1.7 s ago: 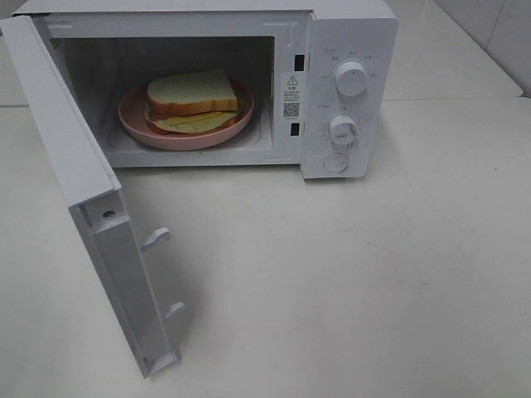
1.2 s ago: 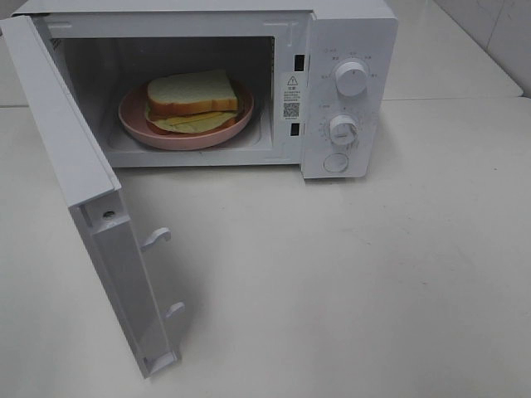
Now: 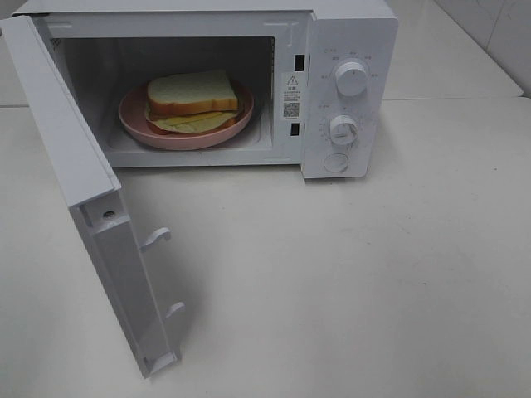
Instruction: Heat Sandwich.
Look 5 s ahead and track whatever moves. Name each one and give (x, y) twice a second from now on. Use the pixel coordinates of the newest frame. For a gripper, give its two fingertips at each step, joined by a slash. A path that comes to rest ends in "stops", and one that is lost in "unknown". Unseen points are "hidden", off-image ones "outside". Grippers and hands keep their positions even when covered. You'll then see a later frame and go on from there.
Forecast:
white microwave door: (90, 182) (90, 182) (90, 182) (90, 182) (113, 168) (141, 150) (163, 129) (169, 111) (170, 100) stops
left gripper: outside outside outside outside outside (105, 109)/(109, 114) (142, 98)/(146, 102) (198, 83)/(204, 86) (247, 78)/(253, 80) (260, 80)/(266, 82) (264, 83)/(270, 85)

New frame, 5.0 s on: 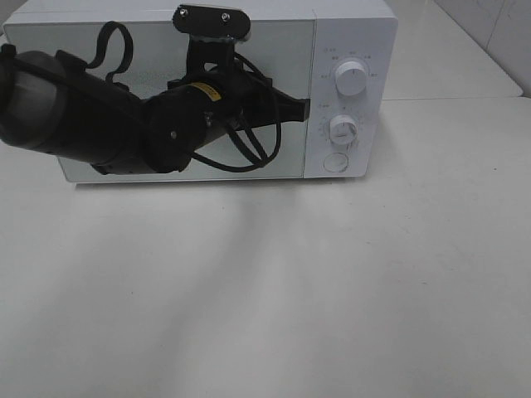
left gripper: (264, 83)/(270, 85) (275, 128)/(280, 130) (286, 173)/(291, 176) (255, 215)/(260, 217) (137, 209)/(143, 209) (45, 167)/(50, 166) outside outside outside outside outside

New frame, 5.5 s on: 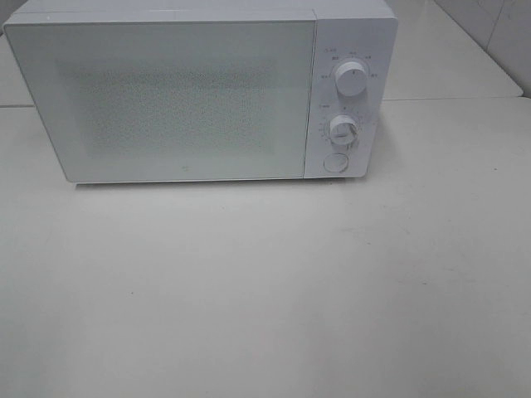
right gripper: outside outside outside outside (495, 55)/(499, 48) (474, 68)/(479, 62) (429, 97)/(435, 92) (382, 126)/(394, 123) (349, 136)/(383, 135) (335, 134)/(375, 133) (321, 131)/(367, 131)

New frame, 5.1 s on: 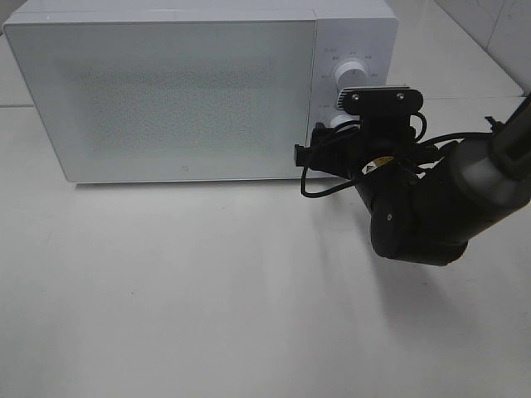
right gripper: (319, 131)/(366, 130) (321, 129)/(363, 129) (329, 129)/(357, 129) (329, 129)/(357, 129) (332, 122)/(354, 138) (338, 118)/(348, 143) (345, 116)/(341, 143) (346, 116)/(339, 143) (348, 112)/(341, 148) (350, 107)/(343, 153) (347, 110)/(347, 160)

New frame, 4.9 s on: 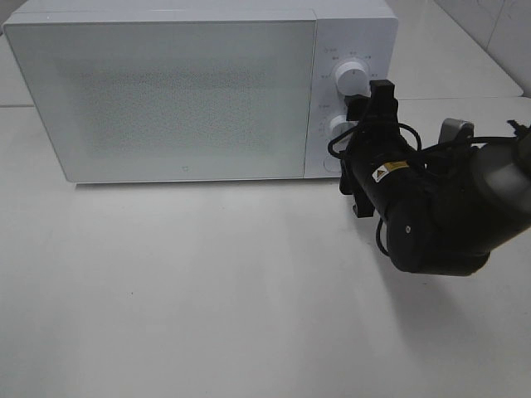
right gripper: (352, 103)/(345, 158) (336, 140)/(345, 166) (347, 196)/(350, 197) (405, 254)/(405, 246) (460, 265)/(460, 257) outside outside outside outside outside outside

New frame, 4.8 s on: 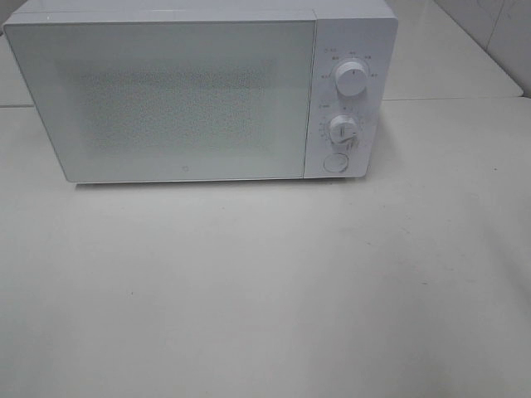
right gripper: outside (483, 63)/(487, 55) (433, 108)/(438, 102) (384, 153)/(390, 149) (343, 182)/(349, 179) (330, 189)/(336, 187) (340, 175)/(346, 177) (355, 168)/(358, 173) (362, 182)/(363, 189) (348, 175)/(349, 182) (336, 166)/(337, 172)

